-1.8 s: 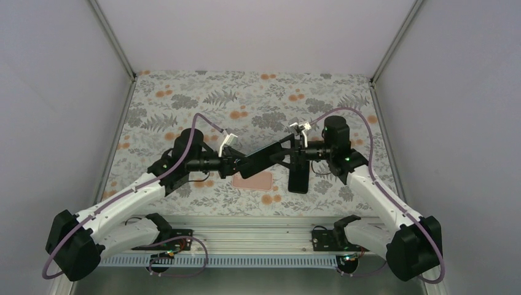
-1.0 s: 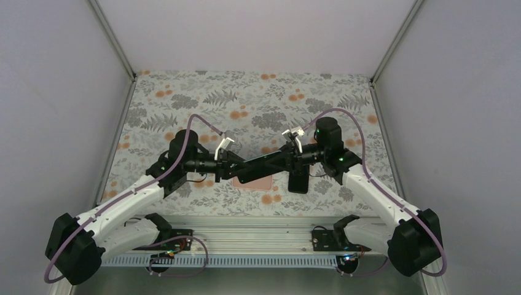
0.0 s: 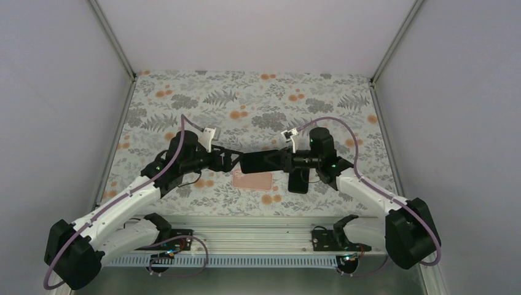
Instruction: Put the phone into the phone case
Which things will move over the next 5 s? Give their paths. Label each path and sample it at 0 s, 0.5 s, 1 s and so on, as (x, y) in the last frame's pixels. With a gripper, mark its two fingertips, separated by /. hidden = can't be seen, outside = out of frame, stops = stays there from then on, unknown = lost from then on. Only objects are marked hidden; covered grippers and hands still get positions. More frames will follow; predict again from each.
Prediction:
black phone: (264, 161) (261, 171) (258, 173) (255, 175) (255, 175) stops
robot's left gripper: (224, 149)/(242, 154) (219, 160)/(239, 160) (223, 172)/(241, 170) (229, 176)/(246, 174) (233, 178)/(250, 175) (234, 178)/(251, 176) (236, 179)/(252, 176) (231, 178)/(249, 175) (231, 180)/(249, 177) (228, 182)/(247, 179) (227, 184)/(244, 181)
robot's right gripper: (264, 158)/(265, 157) (261, 168)/(262, 168) (259, 169)/(259, 170) (257, 172)/(258, 173) (257, 173)/(257, 173) (257, 173)/(258, 174) (257, 173)/(257, 174) (251, 173)/(253, 175) (250, 175)/(257, 177) (254, 171)/(267, 173) (264, 173)/(274, 173)

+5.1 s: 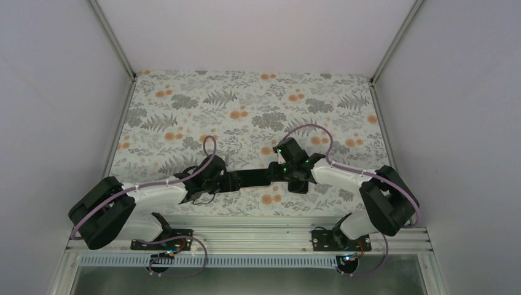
robot's left gripper: (228, 183)/(244, 181) (230, 181)/(243, 180) (229, 181)/(242, 179) (228, 181)/(241, 180) (228, 181)/(241, 180) (227, 181)/(241, 180) (219, 181)/(236, 180) (221, 185)/(240, 183) (232, 191)/(253, 186) (236, 190)/(255, 184) (233, 184)/(253, 178)
robot's right gripper: (265, 174)/(273, 174) (266, 176)/(267, 176) (263, 176)/(268, 175) (266, 181)/(271, 181) (265, 181)/(268, 180) (265, 180)/(268, 180) (263, 180)/(271, 178) (256, 164)/(274, 159) (244, 163)/(262, 155) (245, 171)/(261, 164) (252, 179)/(266, 172)

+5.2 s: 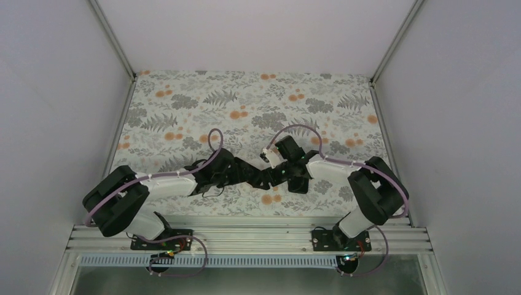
robot's left gripper: (233, 177)/(253, 172) (231, 176)/(251, 171) (229, 177)/(249, 171) (232, 172)/(251, 167) (234, 168)/(254, 164) (225, 178)/(245, 175) (232, 183)/(249, 181) (236, 181)/(251, 179) (234, 181)/(250, 179) (210, 178)/(229, 171) (177, 158)/(202, 148)
robot's right gripper: (253, 185)/(265, 180) (253, 182)/(267, 176) (250, 172)/(265, 166) (249, 178)/(263, 172) (246, 187)/(257, 183) (254, 183)/(263, 180) (257, 185)/(262, 184) (257, 184)/(258, 184) (257, 182)/(261, 181) (249, 178)/(267, 171) (234, 177)/(256, 167)

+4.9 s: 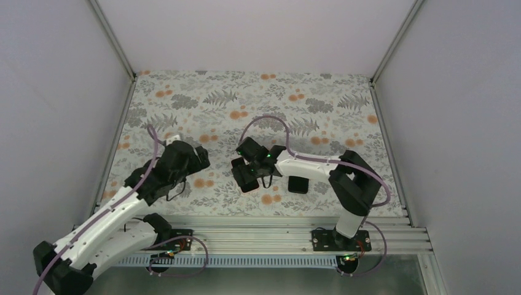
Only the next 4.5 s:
black phone: (245, 174) (247, 174) (258, 173) (276, 174) (287, 175) stops
pink phone case: (245, 175) (247, 175) (258, 174) (276, 175) (287, 176) stops
larger black phone: (299, 175) (299, 175) (299, 175) (304, 176) (309, 177) stops
robot's left gripper: (182, 161)/(206, 151) (150, 154)/(178, 144) (147, 156)/(175, 146) (146, 156)/(175, 146) (146, 156)/(174, 146) (145, 157)/(174, 146) (144, 157)/(172, 146) (134, 151)/(161, 140) (118, 159)/(142, 151) (121, 163)/(144, 152)
robot's right gripper: (235, 177)/(257, 167) (234, 180)/(255, 169) (244, 177)/(261, 171) (270, 175)/(288, 173) (280, 176)/(298, 176) (281, 176)/(301, 176) (279, 170)/(304, 170) (308, 141)/(336, 147) (331, 142)/(359, 149) (334, 142)/(361, 149)

